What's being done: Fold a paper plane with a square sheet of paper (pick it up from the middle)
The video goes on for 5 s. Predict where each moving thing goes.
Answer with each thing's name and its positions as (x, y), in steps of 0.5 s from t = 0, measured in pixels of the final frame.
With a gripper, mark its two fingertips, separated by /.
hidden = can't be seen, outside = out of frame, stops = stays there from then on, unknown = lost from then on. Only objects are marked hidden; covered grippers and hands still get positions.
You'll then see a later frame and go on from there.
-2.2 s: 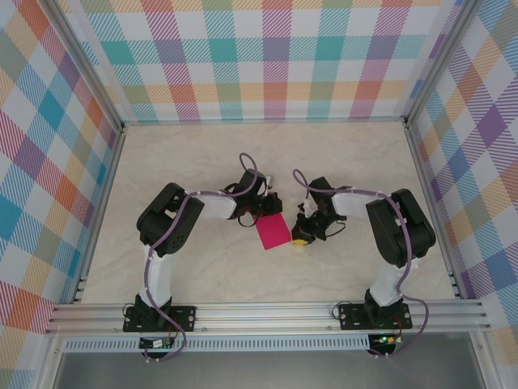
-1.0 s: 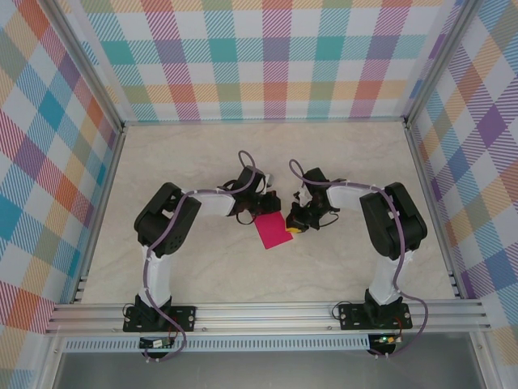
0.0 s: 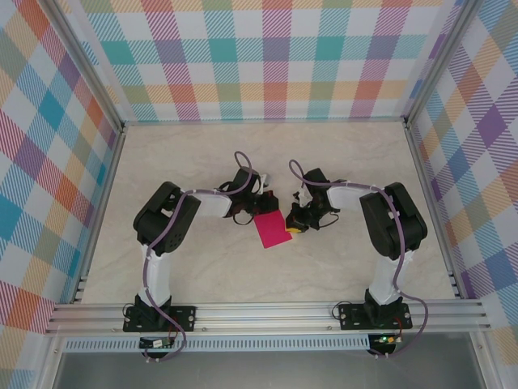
robot's left gripper: (278, 206)/(278, 206) (279, 203)/(279, 203) (274, 195)/(274, 194) (258, 181)/(261, 180) (222, 188)/(234, 182) (191, 203)/(215, 189) (200, 206)/(224, 193) (220, 220)/(242, 207) (233, 230)/(254, 215) (238, 236)/(257, 221) (244, 241)/(260, 230)
robot's right gripper: (286, 230)/(287, 230) (286, 230)/(287, 231) (286, 231)/(287, 231) (286, 231)/(286, 231) (267, 238)/(269, 239) (254, 212)/(262, 213) (258, 204)/(268, 206) (253, 198)/(263, 201) (254, 198)/(264, 201) (256, 202)/(266, 204) (258, 201)/(266, 205)

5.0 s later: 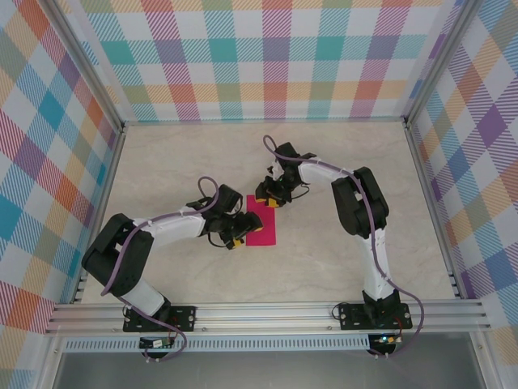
robot's left gripper: (244, 241)/(260, 229) (245, 244)/(261, 233) (253, 239)/(264, 230) (256, 235)/(265, 228) (259, 231)/(268, 224) (265, 224)/(272, 218) (264, 226)/(272, 221) stops
robot's right gripper: (258, 201)/(266, 205) (258, 201)/(266, 204) (258, 201)/(266, 205) (258, 201)/(266, 204) (258, 201)/(266, 205) (258, 201)/(266, 204) (262, 190)/(269, 195) (278, 216)/(285, 221) (274, 221)/(278, 224) (273, 217)/(274, 217) (273, 219)/(274, 219)

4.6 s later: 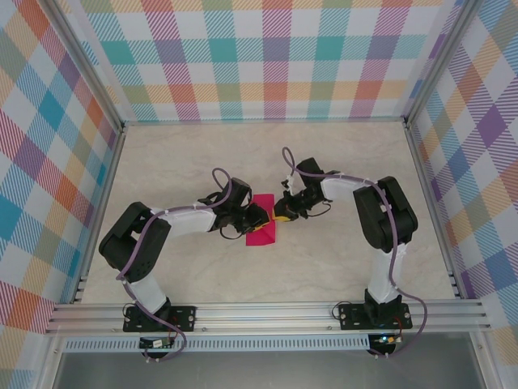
robot's left gripper: (265, 224)/(269, 222) (266, 223)/(270, 221) (266, 223)/(270, 221) (264, 226)/(267, 225) (264, 227)/(267, 226) (263, 229)/(266, 227) (263, 229)/(264, 228) (263, 229)/(264, 228) (262, 226)/(264, 225) (259, 224)/(260, 224) (240, 215)/(242, 213)

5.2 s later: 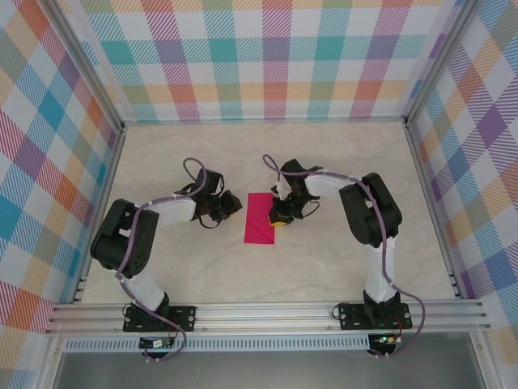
robot's left gripper: (238, 210)/(241, 208) (258, 219)/(258, 218) (256, 220)/(257, 220) (256, 220)/(256, 220) (256, 220)/(256, 220) (256, 220)/(256, 220) (256, 220)/(256, 220) (255, 220)/(256, 220) (255, 220)/(255, 220) (255, 220)/(256, 220) (247, 212)/(257, 206)
robot's right gripper: (272, 225)/(274, 225) (272, 224)/(273, 225) (269, 218)/(270, 218) (261, 232)/(262, 232) (265, 236)/(267, 236) (266, 237)/(268, 237) (264, 231)/(265, 231) (263, 237)/(264, 237) (266, 239)/(267, 239) (282, 247)/(283, 247) (269, 217)/(277, 219)

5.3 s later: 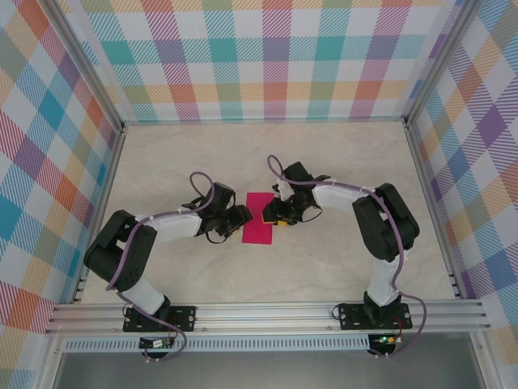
red folded paper: (258, 218) (258, 218) (259, 218) (257, 212) (238, 200) (215, 188) (227, 186) (242, 196) (249, 204) (259, 204) (261, 203)
robot's left gripper: (238, 226)/(249, 218) (247, 222)/(256, 215) (255, 224)/(259, 220) (260, 216)/(260, 216) (244, 189)/(244, 189) (218, 183)/(218, 183) (240, 194)/(240, 194) (253, 205)/(253, 205) (260, 214)/(262, 216) (268, 213)/(281, 218) (241, 191)/(268, 187)
robot's right gripper: (264, 222)/(274, 223) (268, 217)/(270, 217) (270, 218)/(271, 218) (276, 207)/(289, 211) (293, 186)/(318, 193) (315, 184)/(341, 196) (324, 188)/(350, 203) (330, 189)/(355, 205) (333, 189)/(357, 206) (334, 189)/(358, 206) (319, 192)/(342, 207)

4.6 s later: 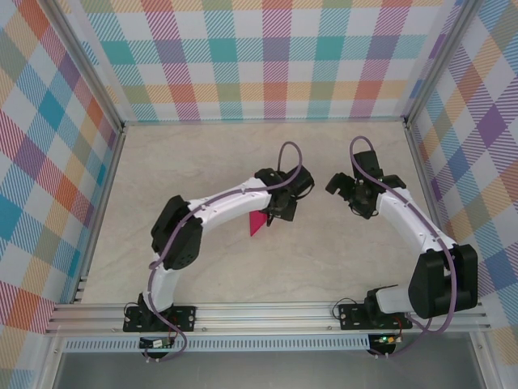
red folded paper: (261, 203) (261, 203) (261, 205) (262, 207) (263, 209) (267, 215) stops
robot's left gripper: (269, 208)/(285, 212) (227, 193)/(254, 186) (197, 206)/(220, 190) (183, 211)/(204, 192) (186, 212)/(206, 193) (194, 210)/(214, 191) (237, 205)/(245, 198) (259, 208)/(262, 206) (260, 205)/(262, 204) (259, 208)/(260, 207) (259, 211)/(260, 211)
robot's right gripper: (334, 189)/(358, 206) (308, 190)/(331, 203) (244, 178)/(270, 183) (221, 194)/(246, 197) (231, 208)/(255, 210) (238, 223)/(261, 220) (263, 198)/(285, 204) (275, 223)/(292, 233) (278, 233)/(289, 240) (282, 230)/(285, 233) (282, 231)/(286, 234)

